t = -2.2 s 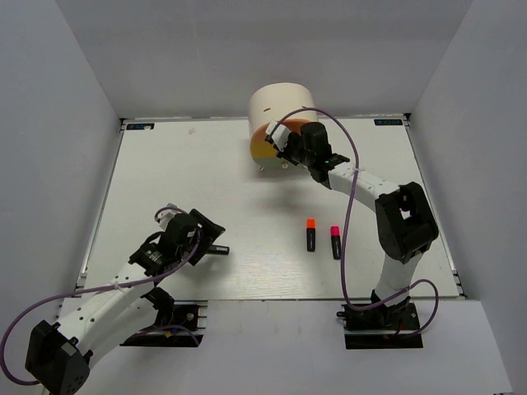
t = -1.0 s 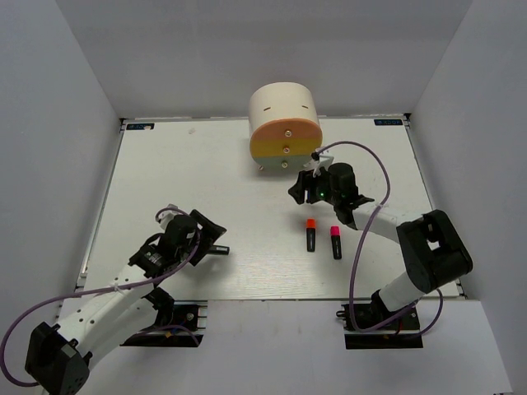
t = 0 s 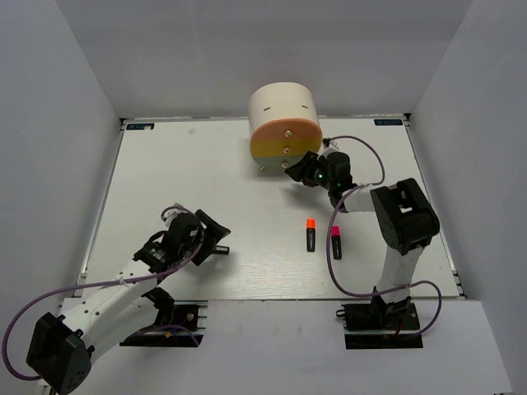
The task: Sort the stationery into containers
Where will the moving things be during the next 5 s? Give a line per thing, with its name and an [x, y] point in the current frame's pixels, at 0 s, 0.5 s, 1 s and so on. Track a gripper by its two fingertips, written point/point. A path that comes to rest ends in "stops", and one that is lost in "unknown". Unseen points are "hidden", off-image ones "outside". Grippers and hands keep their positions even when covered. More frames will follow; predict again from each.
green-capped black highlighter: [213, 249] [213, 249] [213, 249] [213, 249] [213, 249] [213, 249] [213, 249] [213, 249] hidden hidden [279, 152]
robot's left gripper: [212, 249]/[228, 231] [213, 249]/[229, 231] [213, 250]/[229, 232] [212, 250]/[228, 232] [212, 250]/[229, 232] [213, 250]/[229, 230] [210, 263]/[224, 239] [212, 259]/[224, 235] [223, 255]/[227, 248] [253, 194]/[260, 192] [277, 158]/[283, 162]
robot's right gripper: [286, 170]/[294, 172] [283, 161]/[290, 165] [280, 163]/[286, 166] [281, 162]/[288, 166] [283, 160]/[287, 163] [287, 172]/[291, 174] [284, 178]/[296, 183] [296, 199]/[308, 202] [309, 204]/[321, 204] [323, 206]/[323, 206] [327, 205]/[327, 205]

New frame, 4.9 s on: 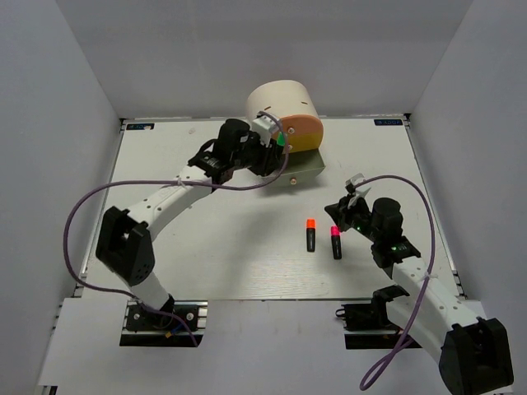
green-capped black highlighter: [278, 151] [282, 156] [287, 160] stops
pink-capped black highlighter: [336, 243] [336, 243] [336, 243] [336, 243] [338, 244] [339, 245] [341, 245] [342, 230] [321, 179] [298, 162] [288, 166]
robot's left gripper: [273, 160]/[279, 164] [272, 161]/[281, 172] [266, 148]/[288, 163] [229, 207]/[254, 204] [231, 219]/[253, 213] [231, 225]/[254, 220] [229, 230]/[252, 225] [229, 231]/[252, 226] [232, 234]/[254, 229] [238, 236]/[260, 232] [270, 222]/[291, 221]
robot's right gripper: [326, 206]/[326, 206] [328, 207]/[331, 205] [327, 218]/[338, 210] [332, 230]/[345, 222] [332, 231]/[340, 226] [329, 231]/[346, 219] [335, 243]/[347, 234] [336, 238]/[342, 233] [309, 163]/[312, 156] [289, 164]/[289, 156] [295, 164]/[296, 157]

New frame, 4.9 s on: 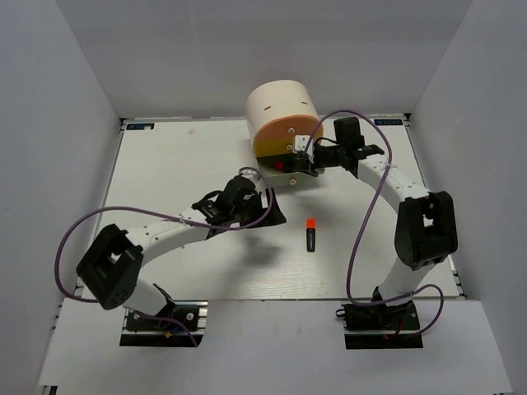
orange-capped black highlighter: [310, 235] [310, 235] [310, 235] [305, 233] [288, 226] hidden hidden hidden hidden hidden [287, 162]
robot's left gripper: [264, 222]/[285, 220] [299, 226]/[314, 227] [302, 234]/[317, 236] [299, 235]/[307, 236] [281, 227]/[288, 231] [290, 182]/[296, 189] [289, 144]/[294, 151] [286, 141]/[296, 152] [264, 142]/[289, 157] [208, 226]/[234, 224] [207, 237]/[231, 230]
robot's right gripper: [292, 169]/[293, 158] [341, 160]/[345, 158] [359, 188]/[368, 187] [358, 193]/[367, 192] [351, 204]/[363, 202] [348, 208]/[358, 205] [345, 213]/[357, 208] [342, 216]/[355, 209] [332, 204]/[332, 204] [309, 180]/[309, 179] [301, 176]/[301, 176]

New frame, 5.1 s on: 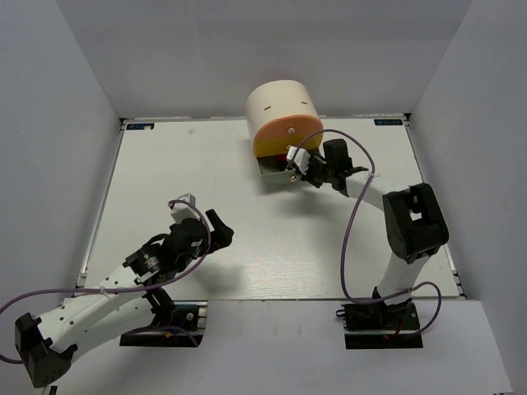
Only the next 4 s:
grey-green drawer: [291, 165] [289, 161] [287, 158] [287, 157] [287, 157] [287, 157] [283, 159] [279, 160] [278, 160]
robot's left gripper: [207, 238]/[231, 230] [208, 239]/[232, 231] [208, 240]/[232, 231] [216, 236]/[240, 227] [236, 211]/[262, 203] [227, 231]/[252, 224] [216, 243]/[239, 233] [214, 244]/[238, 233] [218, 240]/[241, 231]
robot's right gripper: [300, 175]/[300, 174] [292, 165]/[293, 162] [292, 158]/[293, 156] [300, 173]/[303, 167] [328, 176]/[335, 170] [336, 135]/[343, 131] [323, 136]/[330, 132] [315, 138]/[321, 134] [327, 161]/[346, 151]

